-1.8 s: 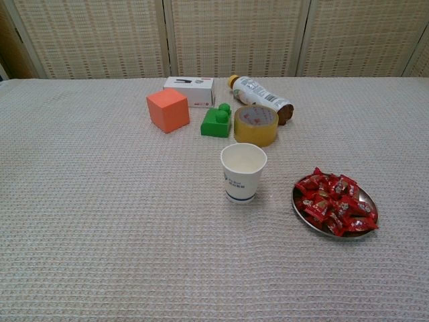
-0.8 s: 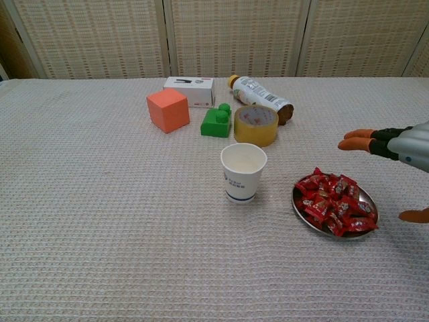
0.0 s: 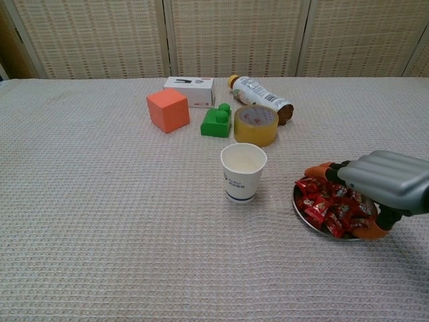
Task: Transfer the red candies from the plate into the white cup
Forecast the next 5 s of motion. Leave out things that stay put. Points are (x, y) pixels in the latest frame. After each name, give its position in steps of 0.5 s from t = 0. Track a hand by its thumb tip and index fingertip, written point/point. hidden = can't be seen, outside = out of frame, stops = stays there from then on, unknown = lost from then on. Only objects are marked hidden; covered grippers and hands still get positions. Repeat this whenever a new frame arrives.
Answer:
red wrapped candy: (319, 209) (317, 211) (320, 214) (316, 220) (312, 221) (312, 221) (312, 221) (310, 227) stops
red wrapped candy: (309, 186) (310, 190) (313, 196) (320, 200) (318, 200) (316, 199) (316, 199) (322, 201) (325, 193) (319, 174) (289, 152)
red wrapped candy: (340, 190) (341, 195) hidden hidden hidden hidden hidden hidden hidden (339, 182) (308, 154)
red wrapped candy: (306, 203) (306, 205) (306, 206) (306, 206) (305, 205) (305, 205) (305, 205) (308, 207) (310, 207) (314, 206) (317, 205)
red wrapped candy: (326, 199) (328, 201) (332, 201) (330, 203) (331, 205) (330, 206) (329, 206) (327, 207) (326, 211) (332, 210) (334, 209)
five-fingered robot hand: (353, 232)/(306, 172) (353, 231)/(307, 183) (353, 225)/(314, 191) (350, 221)/(315, 194) (350, 221)/(314, 194) (349, 221)/(315, 194) (347, 223)/(316, 194) (347, 222)/(319, 194) (344, 212)/(321, 190) (332, 195)/(313, 175) (298, 163)/(281, 141)

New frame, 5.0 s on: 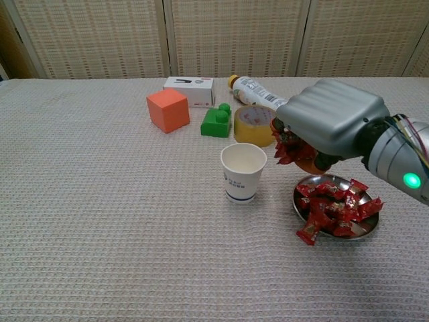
red wrapped candy: (286, 150) (247, 148) (230, 146) (234, 158) (244, 171) stops
red wrapped candy: (305, 152) (271, 152) (257, 151) (257, 155) (259, 161) (253, 167) stops
red wrapped candy: (317, 205) (317, 205) (317, 205) (317, 205) (317, 205) (317, 205) (317, 205) (317, 205) (318, 206) (323, 208) (327, 211)
red wrapped candy: (340, 229) (340, 229) (340, 229) (340, 229) (340, 229) (340, 229) (340, 229) (340, 229) (338, 229) (333, 228) (330, 227)
five-fingered robot hand: (296, 161)/(278, 139) (254, 157)/(239, 137) (237, 155)/(223, 135) (239, 155)/(218, 127) (246, 152)/(219, 118) (234, 149)/(201, 100) (299, 182)/(247, 125) (338, 217)/(284, 166) (343, 228)/(299, 192) (348, 230)/(310, 200) (347, 230)/(317, 206)

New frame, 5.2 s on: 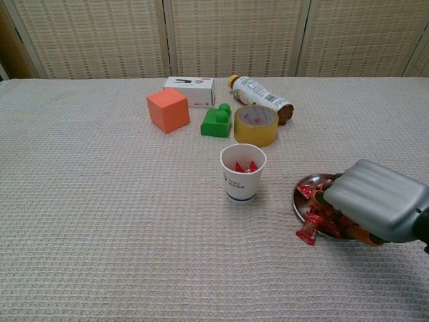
red wrapped candy: (328, 213) (338, 219) (338, 219) (337, 218) (331, 199) (295, 156) (260, 142) (236, 153) (232, 161) stops
five-fingered robot hand: (346, 229)/(318, 208) (346, 229)/(324, 212) (345, 227)/(324, 212) (343, 227)/(324, 211) (332, 211)/(319, 194) (293, 166)/(283, 151) (258, 151)/(250, 137) (242, 161)/(225, 138) (249, 157)/(214, 109) (294, 173)/(236, 115) (338, 228)/(278, 190)

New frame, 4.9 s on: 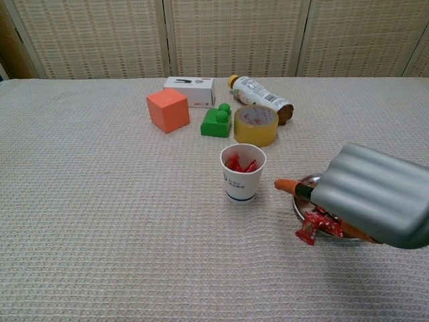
red wrapped candy: (309, 229) (309, 229) (309, 229) (309, 229) (282, 172) (236, 161) (236, 160) (234, 166) stops
red wrapped candy: hidden hidden hidden hidden (329, 188) hidden hidden (329, 188) (329, 188) (330, 188) (343, 201)
five-fingered robot hand: (341, 226)/(276, 184) (326, 237)/(288, 212) (318, 235)/(284, 215) (315, 233)/(294, 222) (286, 178)/(277, 166) (239, 168)/(231, 152) (247, 164)/(225, 132) (290, 162)/(256, 114) (351, 207)/(321, 175) (364, 220)/(334, 193) (361, 222)/(339, 200)

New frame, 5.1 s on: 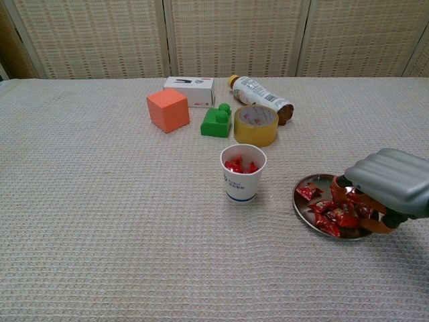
red wrapped candy: (346, 205) (347, 209) (346, 207) (326, 173) (260, 136) (238, 153) (235, 164) stops
red wrapped candy: (327, 225) (324, 225) (319, 222) (319, 222) (319, 222) (319, 222) (319, 222) (319, 222) (317, 221) stops
five-fingered robot hand: (361, 222)/(340, 201) (356, 222)/(340, 203) (353, 214)/(339, 201) (331, 179)/(323, 164) (264, 141)/(259, 127) (255, 150)/(243, 135) (288, 156)/(257, 115) (341, 198)/(308, 162) (332, 206)/(312, 185) (329, 208)/(305, 184) (329, 211)/(304, 188)

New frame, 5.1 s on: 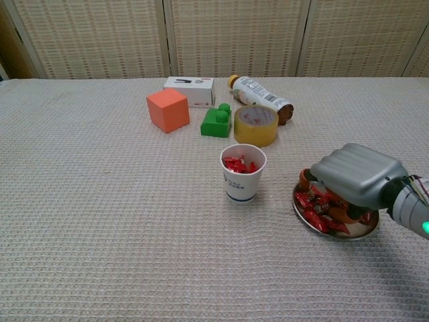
red wrapped candy: (305, 199) (320, 201) (320, 198) (296, 171) (245, 149) (240, 157) (243, 154) stops
red wrapped candy: (320, 206) (322, 208) (322, 203) (304, 173) (248, 150) (229, 175) (216, 233) (208, 232) (207, 231) (204, 228) (209, 234)
five-fingered robot hand: (329, 211)/(305, 190) (329, 212)/(314, 198) (327, 207)/(314, 194) (306, 178)/(296, 163) (252, 159)/(244, 140) (246, 165)/(231, 138) (251, 161)/(222, 111) (256, 189)/(214, 139) (248, 237)/(200, 196) (225, 247)/(197, 219) (215, 242)/(203, 229)

